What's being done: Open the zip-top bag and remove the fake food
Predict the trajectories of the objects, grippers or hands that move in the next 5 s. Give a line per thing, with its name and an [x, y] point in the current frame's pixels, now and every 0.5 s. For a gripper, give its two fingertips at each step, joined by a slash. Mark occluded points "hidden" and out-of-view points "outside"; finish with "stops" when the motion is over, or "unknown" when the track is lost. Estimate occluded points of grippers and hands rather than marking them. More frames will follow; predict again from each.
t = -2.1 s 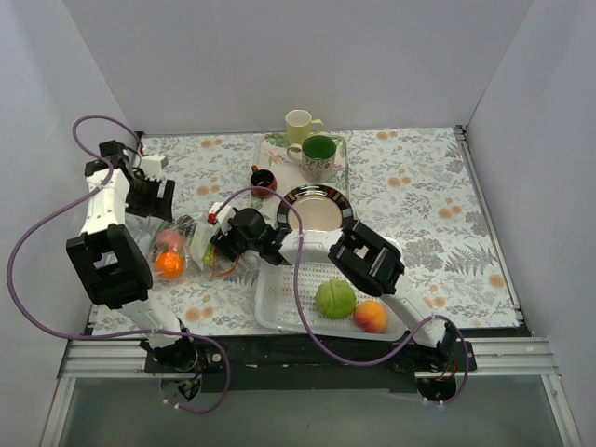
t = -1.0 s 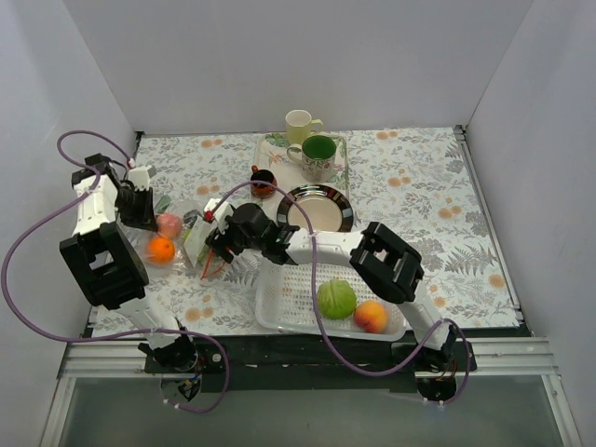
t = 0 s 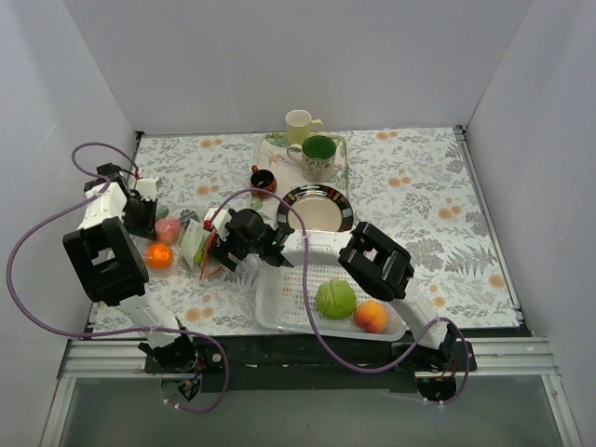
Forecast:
clear zip-top bag with orange seal: [182, 240] [188, 240] [179, 226] [199, 236] [197, 239] [194, 239] stops
dark purple plum: hidden hidden [229, 238] hidden [322, 272] stops
green pear: [194, 244] [202, 245] [192, 233] [221, 238] [214, 243] [213, 242] [211, 241] [209, 239] [213, 234] [215, 232] [236, 210]
dark avocado: [189, 219] [198, 218] [195, 210] [219, 216] [213, 220] [211, 220] [209, 218] hidden hidden [201, 227] [200, 231]
orange fruit: [158, 256] [166, 252] [152, 222] [184, 254] [170, 257] [169, 256] [169, 256] [169, 257] [176, 262] [171, 261] [166, 260]
thin green cucumber: [158, 217] [168, 214] [162, 186] hidden hidden hidden hidden hidden hidden hidden hidden
pink peach: [168, 230] [176, 228] [169, 203] [187, 229] [184, 230] [183, 230] [183, 229] [183, 229] [187, 233] [182, 234] [176, 234]
robot's left gripper: [156, 238]/[157, 238] [168, 235]/[169, 235] [156, 205]/[156, 205] [177, 238]/[178, 238] [164, 243]/[165, 244] [162, 243]/[163, 243] [162, 243]/[163, 244] [164, 244]/[165, 245] [170, 251]/[171, 251] [162, 249]/[163, 249] [155, 247]/[155, 247]
robot's right gripper: [218, 259]/[231, 234] [218, 261]/[227, 242] [221, 246]/[231, 226] [287, 261]/[302, 242] [273, 244]/[294, 219] [230, 243]/[242, 223] [217, 251]/[229, 227] [207, 257]/[219, 233] [216, 254]/[226, 240] [227, 248]/[228, 246] [241, 231]/[243, 229]

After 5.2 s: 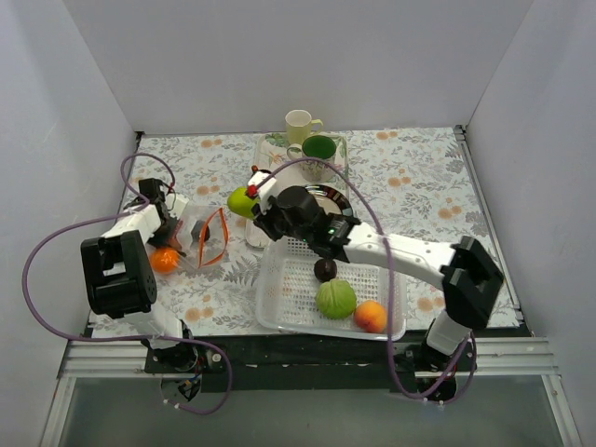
clear zip-top bag with orange seal: [190, 238] [198, 231] [203, 231] [201, 234] [195, 238] [194, 238] [195, 238] [198, 238] [199, 238] [198, 232] [200, 224]
green pear: [243, 202] [285, 240] [297, 266] [304, 276] stops
dark avocado: [200, 232] [215, 224] [226, 221] [226, 224] [218, 228] [217, 228] [218, 227] [218, 227] [221, 229] [232, 227] [262, 234]
orange fruit: [164, 260] [176, 243] [191, 244] [192, 244] [180, 247] [177, 245] [179, 246] [183, 249] [187, 251] [188, 244] [198, 233]
pink peach: [174, 235] [188, 220] [194, 218] [190, 219] [183, 225] [181, 224] hidden hidden hidden hidden hidden
robot's left gripper: [154, 246]/[155, 246] [171, 219]/[172, 219] [175, 213]/[176, 213] [176, 237]/[177, 238] [162, 241]/[163, 241] [161, 238]/[162, 238] [164, 240]/[164, 240] [169, 246]/[170, 247] [173, 251]/[173, 251] [169, 242]/[170, 243] [175, 222]/[176, 222]
robot's right gripper: [256, 221]/[258, 218] [305, 260]/[308, 257] [299, 264]/[320, 240] [255, 240]/[275, 215] [230, 239]/[245, 214] [223, 251]/[235, 232] [214, 246]/[228, 227] [214, 238]/[230, 217] [212, 234]/[223, 219] [228, 236]/[235, 225] [261, 238]/[270, 226]

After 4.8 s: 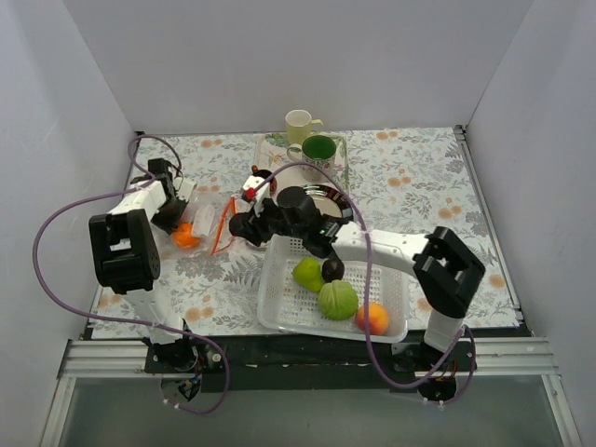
clear zip-top bag with orange seal: [197, 225] [205, 222] [207, 224] [207, 224] [202, 228] [198, 229] [200, 230] [206, 230] [205, 233] [209, 232] [210, 233]
dark purple plum: [332, 270] [332, 270] [333, 267] [333, 266] [333, 266] [334, 266] [334, 266] [334, 266] [334, 266] [336, 267] [349, 268]
green pear: [308, 274] [308, 275] [303, 285] stops
dark avocado: [239, 224] [296, 249] [311, 259] [311, 260] [311, 260] [311, 260] [311, 260] [311, 260] [311, 260] [310, 260] [305, 261]
orange fruit: [186, 236] [215, 229] [229, 229] [233, 230] [220, 232] [212, 232] [220, 233] [230, 237] [238, 235] [269, 223] [315, 256]
thin green cucumber: hidden [201, 228] [205, 232] [209, 234] [200, 234] hidden hidden [210, 236] [218, 230] [225, 226] [227, 225]
pink peach: hidden [189, 213] [195, 216] [198, 218] [195, 216] [192, 215] [197, 214] [203, 216] stops
robot's left gripper: [170, 232]/[171, 233] [179, 210]/[180, 211] [180, 214]/[182, 215] [182, 219]/[183, 220] [172, 224]/[172, 224] [168, 222]/[169, 222] [175, 225]/[176, 225] [185, 232]/[186, 232] [175, 234]/[176, 234] stops
robot's right gripper: [236, 231]/[244, 218] [294, 248]/[304, 237] [290, 245]/[313, 223] [284, 240]/[306, 217] [234, 203]/[254, 179] [231, 236]/[244, 212] [225, 245]/[238, 223] [217, 242]/[230, 220] [227, 245]/[238, 226] [263, 236]/[277, 213] [306, 248]/[328, 226]

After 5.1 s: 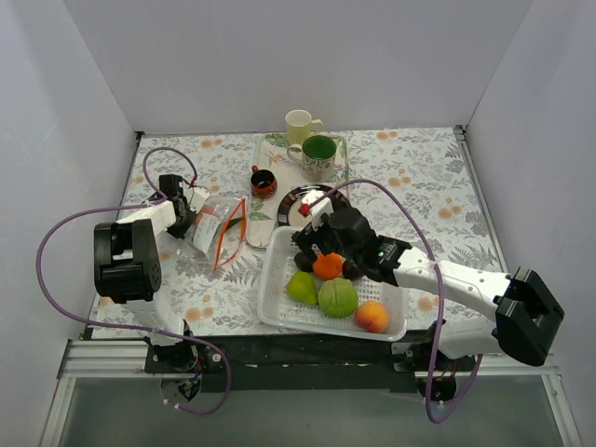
dark purple plum: [353, 268] [352, 267] [351, 265] [350, 266] [350, 266] [350, 266] [353, 269] [356, 270] [356, 269] [358, 269] [367, 271]
dark avocado: [304, 261] [292, 261] [292, 261] [292, 261] [292, 261] [292, 261] [294, 262] stops
thin green cucumber: [228, 224] [227, 225] [222, 228] [213, 235] [210, 239] [210, 243] [212, 248] [216, 239] [255, 230] [319, 242] [344, 269]
robot's right gripper: [298, 242]/[320, 219] [241, 224]/[246, 213] [223, 231]/[227, 219] [220, 234]/[225, 207] [213, 245]/[218, 221] [212, 250]/[216, 231] [220, 255]/[223, 243] [221, 249]/[222, 247] [254, 230]/[256, 227] [326, 242]/[329, 238] [299, 240]/[321, 216]

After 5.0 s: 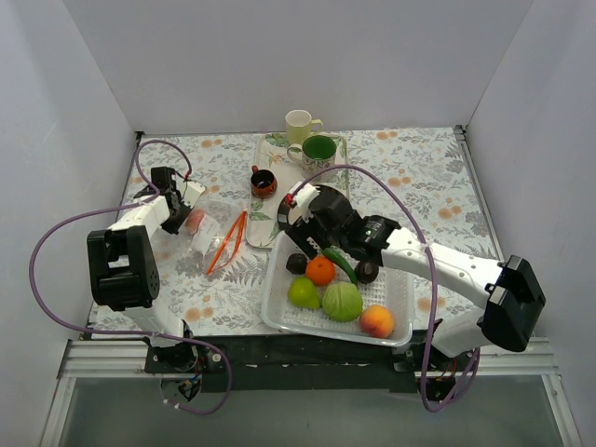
dark purple plum: [366, 271] [380, 273] hidden hidden hidden hidden hidden hidden hidden [380, 275] hidden
thin green cucumber: [344, 268] [355, 285] stops
pink peach: [197, 222] [197, 220] [198, 219] [205, 214] [207, 218] [209, 223] [212, 230] [222, 238] [222, 238] [231, 235] [296, 239]
robot's left gripper: [170, 230]/[171, 230] [172, 229]/[173, 230] [168, 229]/[168, 230] [176, 225]/[176, 225] [187, 236]/[188, 236] [190, 233]/[191, 234] [190, 239]/[190, 240] [186, 218]/[187, 218] [184, 227]/[185, 228] [174, 236]/[174, 237] [185, 227]/[186, 227]
robot's right gripper: [302, 242]/[324, 217] [254, 243]/[254, 243] [219, 229]/[219, 229] [218, 250]/[226, 236] [213, 237]/[228, 214] [210, 230]/[226, 207] [200, 242]/[213, 217] [206, 244]/[220, 218] [212, 247]/[222, 227] [212, 244]/[221, 222] [288, 248]/[304, 226]

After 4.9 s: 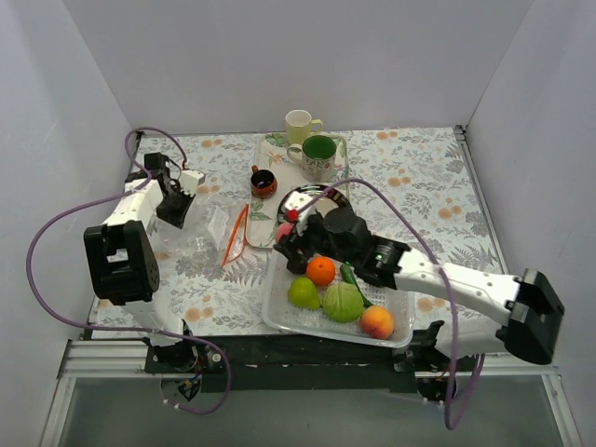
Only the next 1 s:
pink peach: [287, 234] [356, 270] [359, 267]
robot's left gripper: [183, 227]/[183, 227] [189, 226]/[203, 231] [184, 210]/[211, 219]
robot's right gripper: [274, 244]/[288, 222] [344, 265]/[370, 248] [342, 247]/[372, 232]

